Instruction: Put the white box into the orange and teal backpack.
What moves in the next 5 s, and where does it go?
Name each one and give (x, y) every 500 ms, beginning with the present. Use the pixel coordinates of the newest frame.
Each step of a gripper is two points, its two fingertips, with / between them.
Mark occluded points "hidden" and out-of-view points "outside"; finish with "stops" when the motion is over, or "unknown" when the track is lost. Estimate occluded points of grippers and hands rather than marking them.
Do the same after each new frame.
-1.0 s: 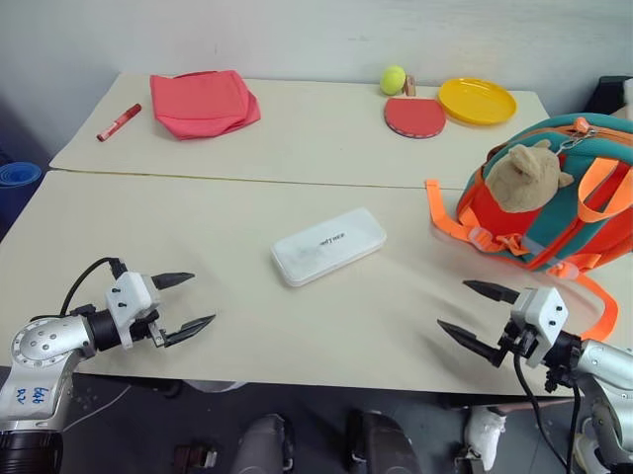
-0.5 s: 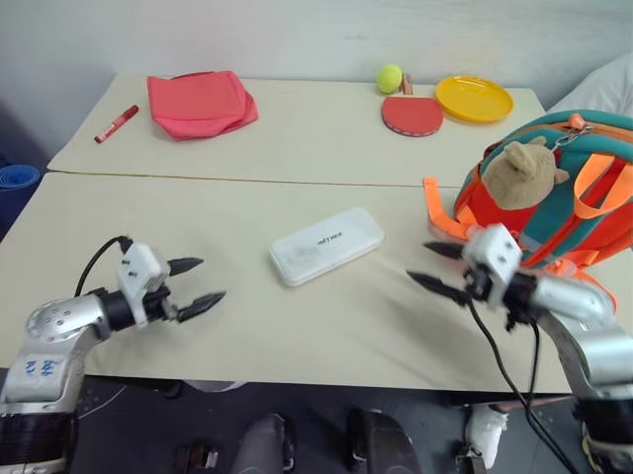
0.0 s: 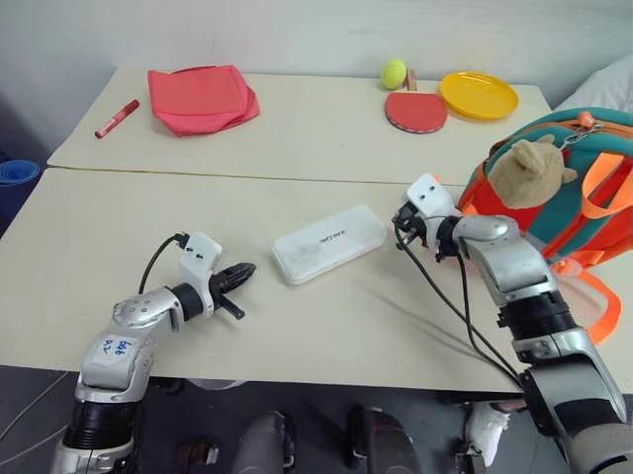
white plastic box: (328, 246) (324, 245) (336, 282) (342, 309) (342, 308) (342, 307) (337, 301) (330, 284) (328, 270) (237, 199) (249, 197)
orange and teal backpack: (562, 196) (562, 196) (562, 196) (562, 196) (562, 196) (562, 196) (562, 196) (560, 196) (556, 198) (475, 227) (445, 248)
beige plush zipper charm: (525, 178) (525, 178) (525, 178) (525, 178) (525, 178) (525, 178) (525, 178) (516, 173) (493, 160) (373, 214) (398, 258)
left gripper: (253, 265)/(256, 268) (270, 263)/(272, 266) (270, 282)/(271, 286) (271, 308)/(272, 311) (301, 284)/(291, 288) (329, 295)/(317, 299) (316, 301)/(310, 302) (303, 294)/(297, 291) (300, 283)/(294, 280) (217, 220)/(213, 219) (226, 219)/(222, 218)
right gripper: (395, 218)/(392, 221) (381, 227)/(379, 230) (401, 289)/(400, 293) (420, 333)/(418, 336) (417, 326)/(415, 329) (405, 312)/(404, 316) (462, 322)/(445, 334) (535, 289)/(500, 308) (504, 209)/(489, 215) (386, 264)/(372, 273) (440, 291)/(432, 300)

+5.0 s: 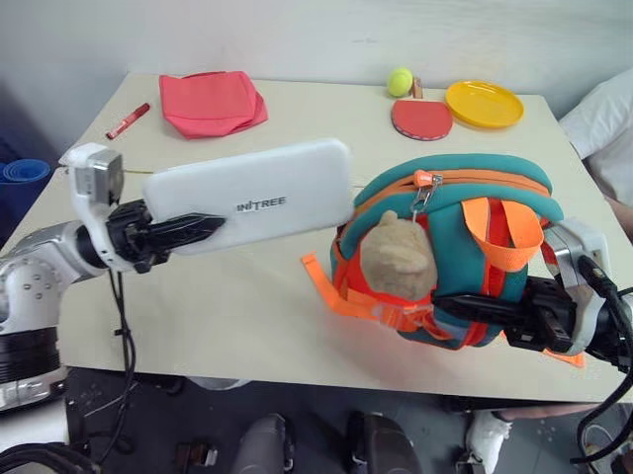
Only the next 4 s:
white plastic box: (249, 197) (350, 216) (415, 227) (408, 229) hidden hidden hidden hidden hidden
orange and teal backpack: (445, 248) (452, 249) (451, 252) (443, 251) (447, 249) (446, 252) (450, 258) (459, 258) (457, 256)
beige plush zipper charm: (398, 258) (392, 259) (390, 268) (389, 268) (389, 261) (351, 244) (306, 240) (325, 265) (320, 268)
left gripper: (226, 219)/(222, 218) (323, 228)/(320, 230) (382, 219)/(379, 244) (364, 210)/(360, 264) (369, 224)/(366, 280) (337, 229)/(335, 262) (296, 236)/(297, 252) (286, 265)/(291, 293) (238, 276)/(244, 321)
right gripper: (440, 291)/(432, 300) (431, 291)/(422, 300) (427, 295)/(418, 304) (420, 291)/(411, 299) (414, 288)/(405, 296) (419, 290)/(410, 298) (434, 293)/(425, 301) (462, 292)/(443, 313) (496, 294)/(461, 338)

